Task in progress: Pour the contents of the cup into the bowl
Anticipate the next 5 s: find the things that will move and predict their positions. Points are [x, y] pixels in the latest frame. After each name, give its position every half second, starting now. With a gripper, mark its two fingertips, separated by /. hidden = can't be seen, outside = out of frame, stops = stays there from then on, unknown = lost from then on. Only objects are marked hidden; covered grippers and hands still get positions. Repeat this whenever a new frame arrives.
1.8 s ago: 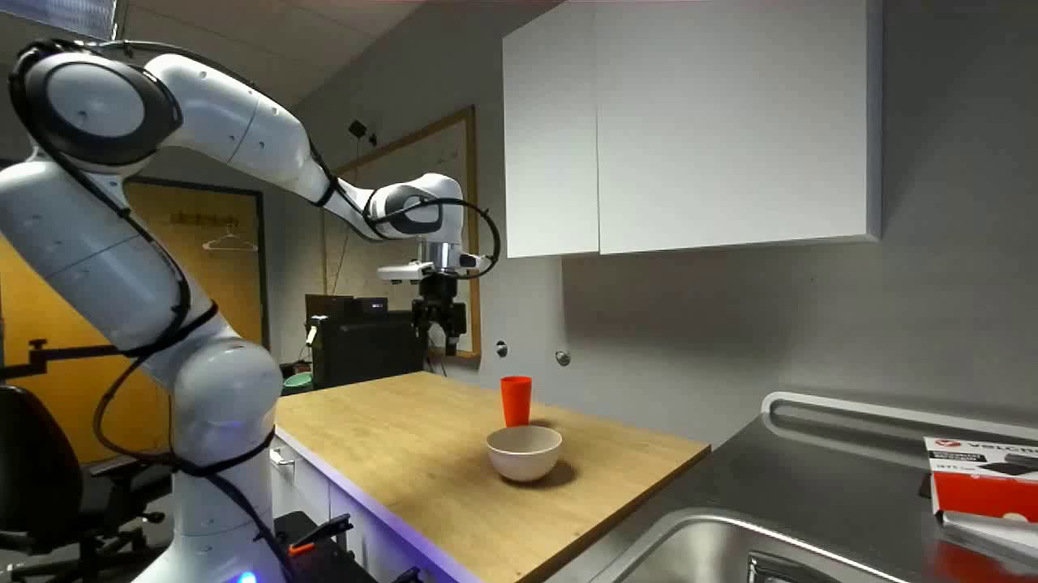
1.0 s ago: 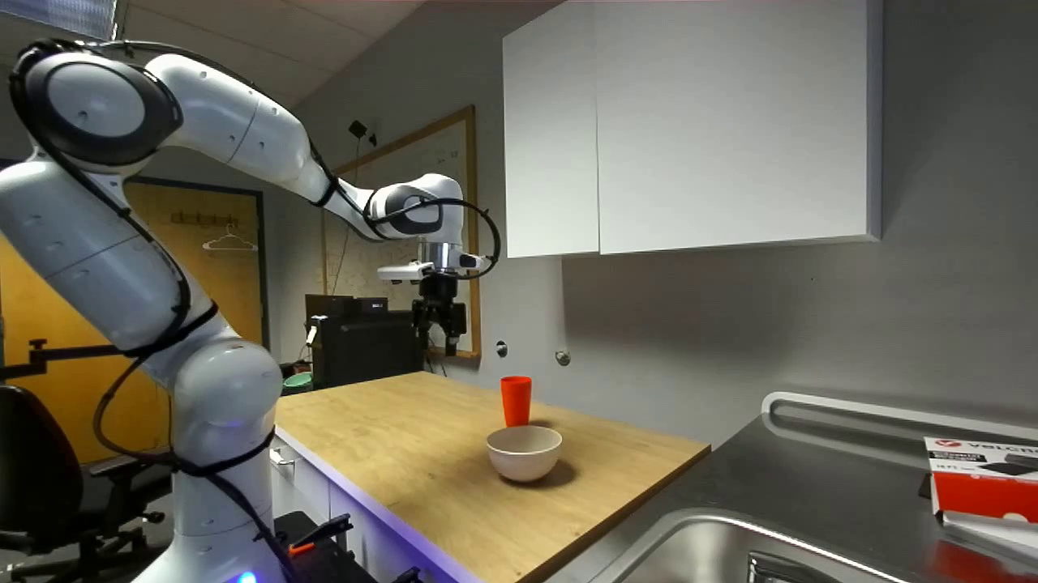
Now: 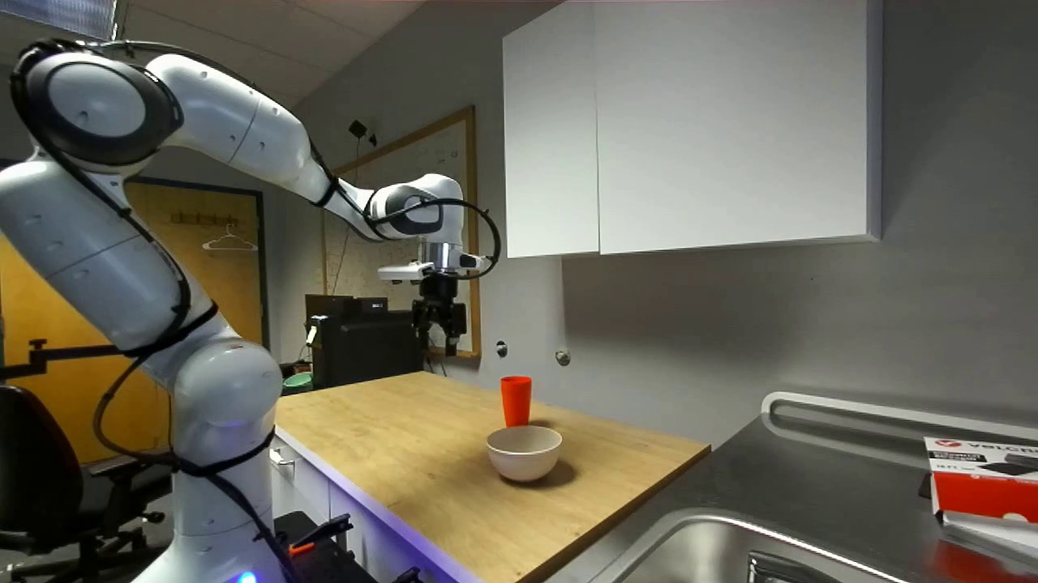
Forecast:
gripper: [451, 355]/[425, 350] [458, 351]/[432, 346] [465, 340]/[441, 336] [481, 336]/[460, 331] [507, 340]/[489, 333] [532, 360]/[517, 352] [533, 372]/[522, 363] [529, 381]/[520, 372] [523, 380]/[514, 371] [514, 353]/[506, 345] [515, 366]/[507, 359]

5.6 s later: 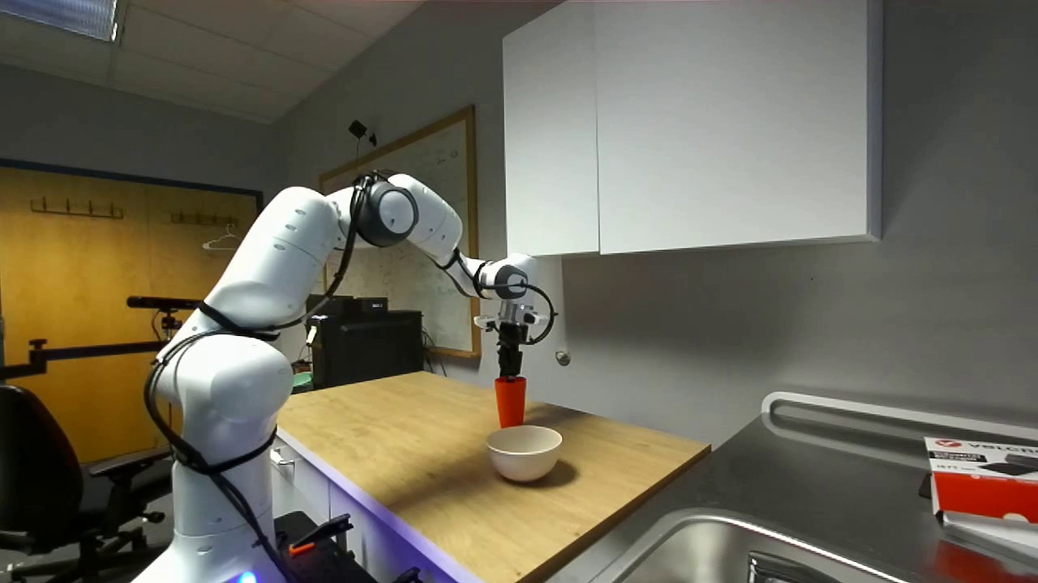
gripper: [510, 387]/[503, 381] [503, 393]/[501, 391] [507, 387]/[507, 387] [514, 376]/[514, 375] [518, 374]/[517, 373] [517, 380]/[517, 379] [518, 382]/[518, 380] [514, 377]/[513, 375] [517, 371]/[517, 369] [518, 366]/[518, 364] [515, 360]/[516, 358]

